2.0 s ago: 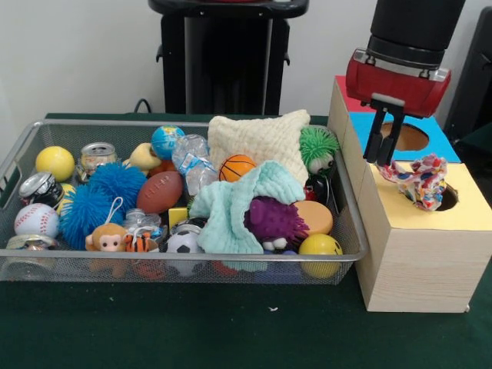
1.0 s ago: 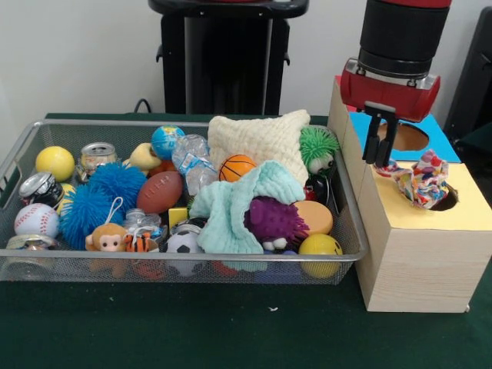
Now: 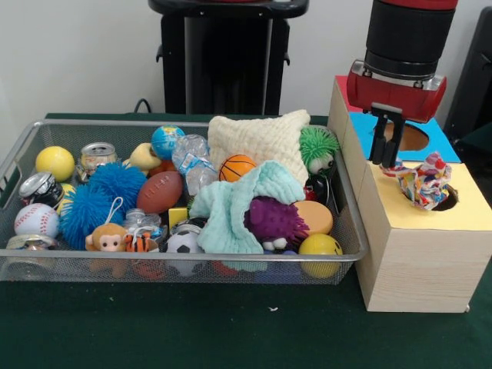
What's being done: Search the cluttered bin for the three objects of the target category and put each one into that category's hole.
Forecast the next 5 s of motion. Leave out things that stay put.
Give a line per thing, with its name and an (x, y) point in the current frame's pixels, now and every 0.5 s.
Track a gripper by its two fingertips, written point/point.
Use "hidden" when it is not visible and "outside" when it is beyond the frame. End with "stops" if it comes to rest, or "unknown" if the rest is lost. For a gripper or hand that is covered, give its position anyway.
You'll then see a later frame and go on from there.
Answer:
crumpled colorful paper wrapper: (423, 181) (423, 182) (425, 183) (426, 184) (428, 184) (429, 185) (429, 185) (430, 185) (429, 186) (427, 189) (423, 192)
gripper: (378, 163)/(378, 163) (378, 163)/(378, 163) (381, 164)/(381, 164) (383, 164)/(383, 164) (390, 166)/(390, 166) (401, 169)/(401, 169) (405, 170)/(405, 170) (407, 171)/(407, 171) (412, 172)/(412, 172) (420, 177)/(420, 177) (421, 185)/(421, 185)

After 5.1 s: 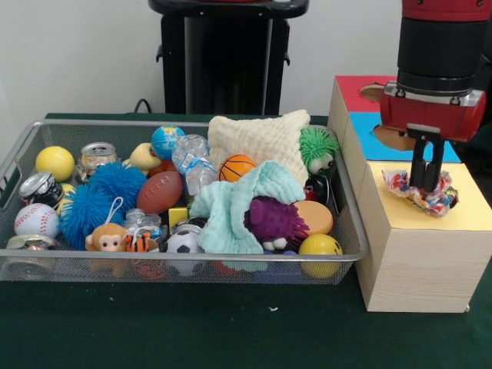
gripper: (419, 188)/(419, 188) (412, 201)/(412, 201) (414, 204)/(414, 204) (415, 203)/(415, 203) (413, 203)/(413, 203) (423, 211)/(423, 211) (423, 211)/(423, 211) (430, 173)/(430, 173) (398, 146)/(398, 146) (371, 165)/(371, 165) (369, 165)/(369, 165)

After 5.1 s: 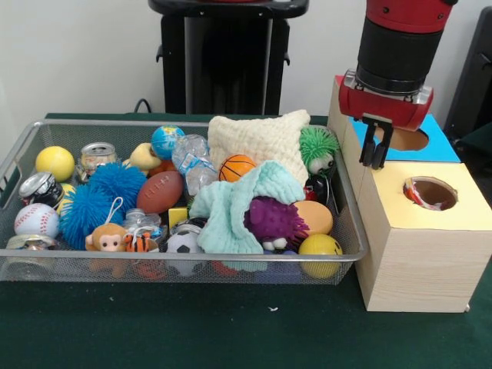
gripper: (367, 165)/(367, 165) (365, 157)/(365, 157) (374, 151)/(374, 151) (380, 151)/(380, 151) (384, 151)/(384, 151) (387, 154)/(387, 154) (398, 160)/(398, 160) (411, 181)/(411, 181) (415, 192)/(415, 192) (411, 173)/(411, 173) (408, 157)/(408, 157)

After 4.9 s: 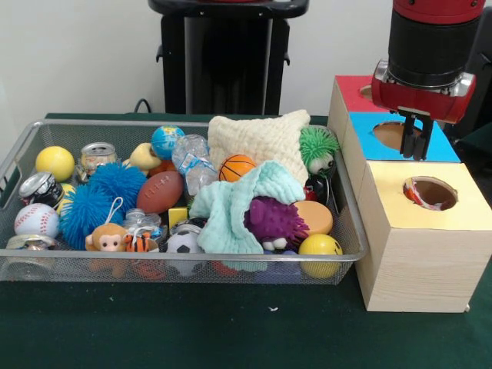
gripper: (409, 159)/(409, 159) (408, 162)/(408, 162) (407, 174)/(407, 174) (407, 180)/(407, 180) (406, 191)/(406, 191) (405, 193)/(405, 193) (405, 193)/(405, 193) (410, 195)/(410, 195) (423, 197)/(423, 197) (417, 200)/(417, 200) (414, 210)/(414, 210)

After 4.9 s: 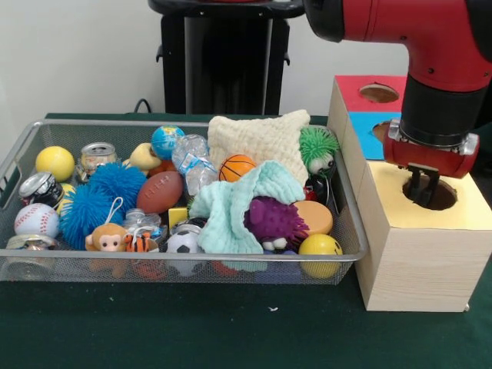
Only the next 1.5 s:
gripper: (414, 209)/(414, 209) (410, 213)/(410, 213) (409, 205)/(409, 205) (386, 162)/(386, 162)

